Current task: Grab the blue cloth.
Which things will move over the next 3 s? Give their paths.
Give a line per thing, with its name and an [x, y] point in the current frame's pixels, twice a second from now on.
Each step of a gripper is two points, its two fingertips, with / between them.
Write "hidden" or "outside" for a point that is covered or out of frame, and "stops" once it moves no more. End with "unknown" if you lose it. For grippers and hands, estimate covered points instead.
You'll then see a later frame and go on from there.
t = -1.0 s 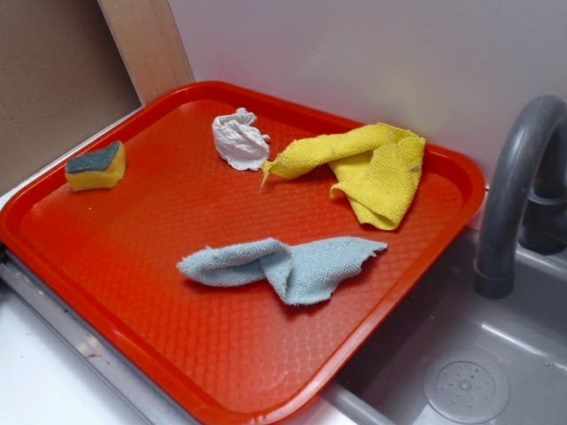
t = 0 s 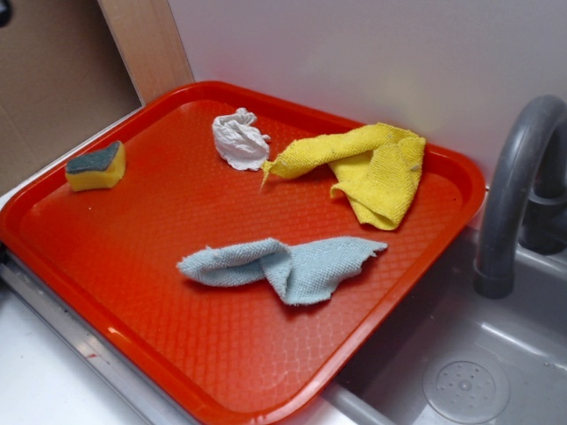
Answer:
light blue cloth: [282, 268] [282, 268] [282, 268] [282, 268] [282, 268] [238, 205] [195, 142]
robot's right gripper: [0, 4]/[17, 23] [135, 58]/[120, 98] [207, 133]/[190, 182] [259, 217]/[241, 268] [257, 255]/[243, 303] [237, 235]/[236, 256] [159, 125]/[167, 135]

